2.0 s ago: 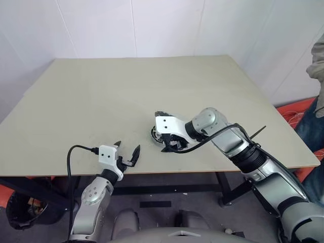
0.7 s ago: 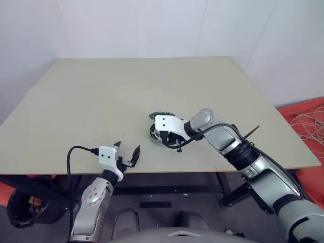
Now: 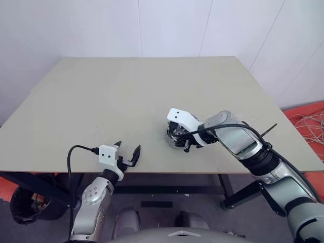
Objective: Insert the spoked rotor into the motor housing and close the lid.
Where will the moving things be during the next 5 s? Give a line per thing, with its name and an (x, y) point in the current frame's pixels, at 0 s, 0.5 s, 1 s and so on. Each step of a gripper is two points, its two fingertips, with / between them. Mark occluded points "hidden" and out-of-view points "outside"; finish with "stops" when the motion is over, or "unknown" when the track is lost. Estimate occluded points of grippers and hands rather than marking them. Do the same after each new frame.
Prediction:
grey motor housing with hinged lid: (178, 133) (169, 133) (160, 128) (160, 128) (161, 128) (160, 128) (161, 128) (160, 129) stops
spoked rotor: (178, 134) (167, 134) hidden (159, 128) (160, 128) (159, 128) (160, 128) hidden hidden hidden hidden
right gripper: (170, 133)/(170, 130) (158, 140)/(159, 137) (144, 132)/(147, 129) (128, 130)/(142, 123) (125, 79)/(135, 70) (184, 97)/(186, 94) (176, 114)/(178, 112) (166, 120)/(168, 117) (157, 125)/(158, 122) (158, 125)/(161, 122) (158, 124)/(166, 116)

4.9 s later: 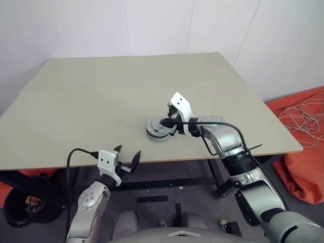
left gripper: (123, 145)/(141, 150) (123, 144)/(142, 150) (124, 145)/(142, 150) (124, 145)/(142, 150) (124, 145)/(142, 150) (123, 146)/(141, 151) (124, 140)/(142, 147) (127, 125)/(143, 135) (136, 118)/(141, 122) (148, 119)/(150, 120) (157, 121)/(159, 123)
right gripper: (159, 122)/(168, 116) (150, 131)/(160, 117) (151, 131)/(160, 117) (153, 132)/(160, 118) (154, 132)/(161, 119) (154, 133)/(160, 119) (153, 133)/(160, 119) stops

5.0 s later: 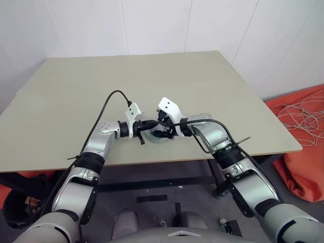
grey motor housing with hinged lid: (157, 131) (159, 131) (162, 132) (163, 132) (164, 132) (165, 132) (165, 132) (164, 132) (161, 131) (157, 129) (156, 130)
right gripper: (150, 133)/(157, 119) (149, 135)/(157, 120) (153, 136)/(162, 121) (166, 143)/(173, 126) (172, 139)/(179, 128) (171, 132)/(181, 131) (170, 126)/(181, 134) (167, 122)/(177, 135) (165, 120)/(172, 133) (164, 124)/(169, 131) (165, 125)/(169, 131)

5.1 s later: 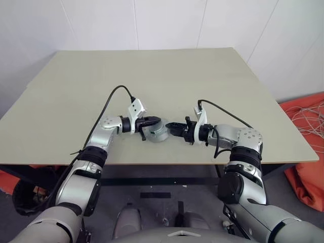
grey motor housing with hinged lid: (156, 130) (152, 132) (154, 127) (146, 117) (145, 113) (138, 119) (136, 119) (133, 120) (120, 118) (96, 118) (88, 124)
left gripper: (159, 118)/(161, 119) (160, 108)/(161, 109) (143, 126)/(142, 131) (135, 128)/(136, 138) (136, 114)/(140, 127) (138, 105)/(141, 124) (139, 109)/(140, 124) (135, 111)/(136, 126) (122, 108)/(123, 124) (96, 108)/(98, 123) (87, 113)/(90, 128)
right gripper: (165, 126)/(170, 131) (160, 128)/(165, 133) (162, 122)/(166, 129) (155, 112)/(159, 119) (154, 109)/(158, 116) (146, 115)/(151, 121) (146, 114)/(151, 121) (151, 108)/(157, 120) (155, 105)/(163, 119) (156, 107)/(164, 121) (156, 108)/(164, 122)

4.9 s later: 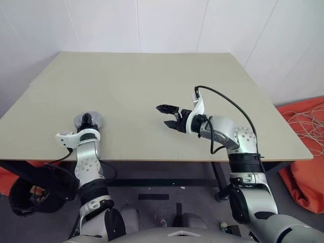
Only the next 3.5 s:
grey motor housing with hinged lid: (88, 123) (88, 127) (87, 129) (88, 130) (88, 130) (87, 131) stops
left gripper: (87, 113)/(90, 128) (86, 113)/(89, 131) (80, 117)/(86, 133) (86, 131)/(90, 147) (99, 116)/(115, 116) (95, 118)/(117, 117) (92, 119)/(115, 119) (92, 119)/(116, 119)
right gripper: (156, 107)/(164, 121) (156, 109)/(164, 123) (155, 110)/(163, 125) (154, 111)/(162, 125) (156, 115)/(169, 117) (180, 114)/(199, 109) (183, 117)/(202, 110) (181, 119)/(199, 113)

